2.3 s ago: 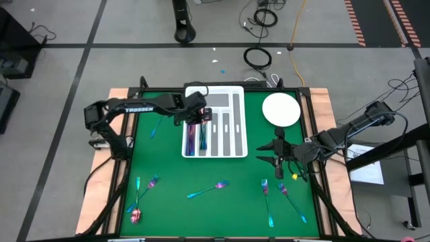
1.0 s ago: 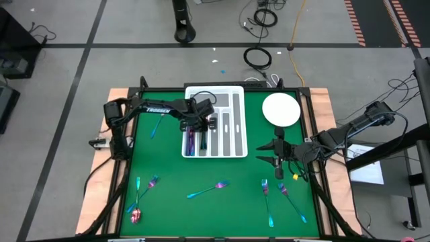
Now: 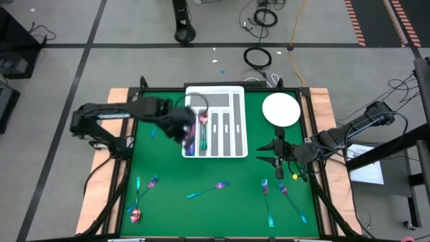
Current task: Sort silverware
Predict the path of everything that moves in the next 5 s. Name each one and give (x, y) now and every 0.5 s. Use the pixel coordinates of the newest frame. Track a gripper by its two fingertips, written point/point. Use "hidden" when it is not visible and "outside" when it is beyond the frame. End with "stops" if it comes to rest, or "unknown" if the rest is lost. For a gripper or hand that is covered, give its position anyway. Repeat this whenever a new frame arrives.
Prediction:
iridescent spoon: (136, 202) (136, 202) (136, 202) (136, 202) (136, 202) (136, 202) (136, 201) (136, 201) (136, 200) (147, 191) (165, 177)
robot's left gripper: (182, 136)/(185, 139) (177, 167)/(180, 171) (155, 187)/(158, 189) (140, 186)/(144, 188) (136, 197)/(140, 198) (134, 195)/(138, 195) (134, 194)/(138, 195) (135, 195)/(139, 196) (137, 194)/(137, 194) (139, 187)/(140, 187) (169, 170)/(169, 171)
robot's right gripper: (256, 157)/(256, 150) (257, 161)/(257, 154) (257, 160)/(258, 154) (260, 166)/(260, 159) (260, 166)/(260, 160) (258, 168)/(258, 161) stops

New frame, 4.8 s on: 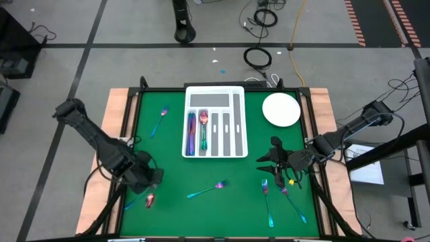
iridescent spoon: (154, 186) (181, 165) hidden (198, 122) (202, 124) (203, 128) stops
robot's left gripper: (155, 178)/(155, 179) (189, 157)/(189, 158) (203, 140)/(203, 141) (203, 123)/(203, 123) (203, 127)/(203, 127) (203, 133)/(202, 133) (207, 133)/(204, 133) (205, 123)/(201, 126) (184, 132)/(184, 138) (162, 132)/(165, 136) (188, 155)/(190, 160)
robot's right gripper: (256, 168)/(256, 162) (256, 168)/(256, 162) (256, 165)/(256, 158) (254, 150)/(255, 144) (256, 146)/(257, 140) (257, 146)/(258, 140) (257, 146)/(258, 140) (257, 146)/(258, 140) (256, 146)/(257, 140) (256, 147)/(257, 141) (256, 151)/(257, 146)

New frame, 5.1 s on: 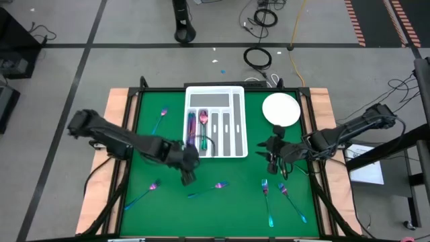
iridescent fork: (289, 165) (289, 165) (289, 165) (289, 165) (289, 165) (289, 165) (289, 165) (289, 165) (288, 165) (286, 163) (272, 161)
robot's left gripper: (194, 162)/(196, 167) (220, 188)/(221, 193) (226, 192)/(228, 198) (229, 190)/(231, 196) (234, 197)/(235, 203) (235, 198)/(236, 204) (234, 198)/(235, 204) (233, 199)/(234, 206) (233, 199)/(234, 206) (232, 199)/(233, 205) (236, 186)/(238, 192)
robot's right gripper: (255, 152)/(257, 146) (253, 163)/(254, 157) (258, 174)/(258, 168) (283, 157)/(287, 152) (287, 157)/(290, 153) (287, 159)/(289, 154) (286, 155)/(288, 153) (285, 163)/(286, 160) (286, 164)/(288, 161) (283, 160)/(283, 160) (273, 155)/(273, 155)

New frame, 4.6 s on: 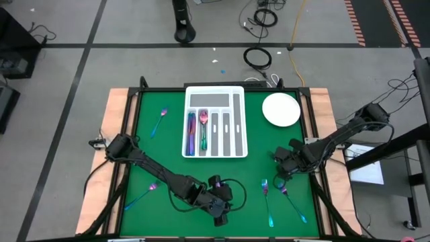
iridescent fork: (286, 163) (269, 161) (254, 161) (248, 163) (247, 163) (246, 163) (243, 160) (233, 147) (223, 134) (215, 124) (212, 127)
robot's left gripper: (232, 198)/(233, 205) (238, 180)/(241, 186) (245, 173)/(248, 178) (248, 168)/(252, 173) (247, 159)/(251, 164) (249, 160)/(251, 162) (250, 160)/(250, 160) (242, 144)/(242, 144) (226, 133)/(226, 133) (217, 128)/(217, 128) (213, 131)/(213, 131)
robot's right gripper: (282, 159)/(282, 159) (269, 153)/(269, 153) (248, 155)/(248, 155) (245, 160)/(245, 160) (245, 161)/(245, 161) (244, 160)/(244, 160) (245, 160)/(246, 156) (258, 163)/(259, 156) (268, 166)/(267, 160) stops

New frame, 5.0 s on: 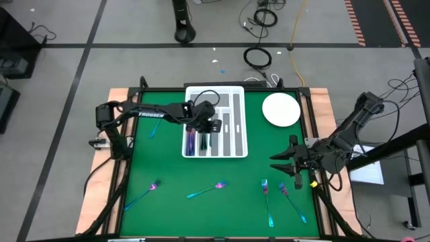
robot's left gripper: (213, 131)/(213, 131) (216, 132)/(216, 132) (217, 136)/(217, 136) (217, 136)/(217, 136) (215, 136)/(219, 136) (216, 124)/(221, 125) (171, 128)/(176, 131) (196, 151)/(200, 156) (216, 189)/(218, 194) (215, 186)/(216, 191) (213, 187)/(214, 193)

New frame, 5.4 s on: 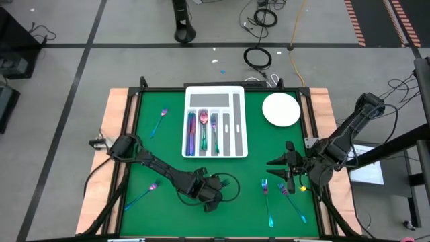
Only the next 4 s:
iridescent fork: (208, 189) (210, 190) (219, 177) (226, 157) (219, 130) (216, 130) (215, 131) stops
robot's left gripper: (212, 188)/(213, 193) (213, 190)/(214, 191) (230, 184)/(230, 185) (228, 151)/(228, 151) (219, 124)/(220, 125) (216, 127)/(217, 127) stops

